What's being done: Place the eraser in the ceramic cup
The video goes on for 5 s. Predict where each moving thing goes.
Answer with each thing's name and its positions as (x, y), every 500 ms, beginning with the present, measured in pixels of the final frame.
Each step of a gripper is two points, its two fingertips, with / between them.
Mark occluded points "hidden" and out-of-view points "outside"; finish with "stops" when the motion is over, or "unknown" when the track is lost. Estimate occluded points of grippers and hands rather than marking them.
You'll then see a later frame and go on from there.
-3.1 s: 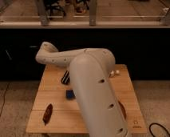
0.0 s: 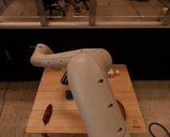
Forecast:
robot's right gripper: (68, 71)/(60, 68) (67, 73)/(53, 68) (66, 73)/(52, 67) (65, 73)/(52, 67) (66, 72)/(52, 66) (66, 73)/(52, 65) (68, 73)/(55, 64) (70, 73)/(58, 64) (70, 74)/(59, 65) (71, 75)/(60, 65) (72, 75)/(61, 66)

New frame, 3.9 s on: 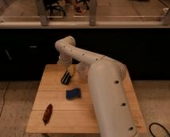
black and white striped eraser: (68, 77) (68, 77) (68, 77) (68, 77) (68, 77) (68, 77) (68, 77) (68, 76) (68, 76) (67, 74) (66, 72)
robot's right gripper: (70, 74)/(59, 65) (71, 75)/(60, 65) (72, 75)/(61, 66) (71, 76)/(60, 67) (71, 78)/(60, 69) (70, 79)/(59, 71) (70, 81)/(60, 72) (68, 79)/(62, 75) (65, 77)/(65, 76) (64, 74)/(63, 74) (63, 72)/(62, 71)

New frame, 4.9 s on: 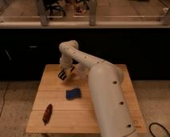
black and white striped eraser: (66, 73) (64, 70) (64, 68) (63, 67) (63, 66) (63, 66) (62, 65) (62, 64) (61, 63) (62, 63) (63, 63)
robot's right gripper: (63, 72)/(62, 72) (61, 70)/(60, 69) (61, 68)/(60, 68) (61, 67)/(60, 66) (60, 67)/(60, 66) (59, 66)/(59, 65) (59, 65)/(59, 64) (59, 63)/(59, 62) (59, 62)/(58, 61) (59, 61)/(58, 60) (61, 60)/(60, 59)

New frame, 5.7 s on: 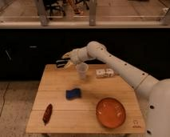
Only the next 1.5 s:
robot's right gripper: (64, 60)/(63, 59) (66, 60)/(66, 59) stops

